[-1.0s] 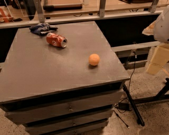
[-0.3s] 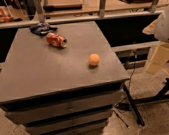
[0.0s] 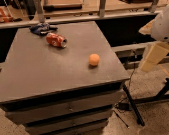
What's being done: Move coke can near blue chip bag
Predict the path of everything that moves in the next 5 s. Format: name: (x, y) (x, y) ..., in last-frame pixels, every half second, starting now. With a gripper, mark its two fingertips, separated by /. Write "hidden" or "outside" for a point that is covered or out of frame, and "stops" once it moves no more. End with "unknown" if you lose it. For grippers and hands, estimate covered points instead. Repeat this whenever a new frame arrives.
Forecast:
robot gripper with cream fingers: (142, 72)/(139, 31) (117, 60)/(122, 28) (93, 46)/(105, 23) (86, 44)/(101, 21) (82, 44)/(97, 20) (73, 44)/(89, 21) (65, 43)/(82, 23) (60, 44)/(76, 27) (57, 46)/(72, 29) (55, 47)/(71, 31) (55, 46)/(67, 34)

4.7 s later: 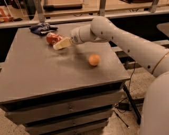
red coke can: (57, 40) (57, 40) (59, 38) (61, 35) (60, 30) (58, 29) (57, 29) (56, 30) (57, 30) stops
robot gripper with cream fingers: (54, 48)/(70, 32) (55, 45)/(66, 35) (58, 42)/(65, 34) (60, 38)/(66, 31) (59, 33)/(65, 26) (57, 32)/(63, 25) (56, 33)/(62, 26) (55, 34)/(62, 27) (56, 35)/(63, 27) (55, 36)/(66, 26) (55, 36)/(70, 24)

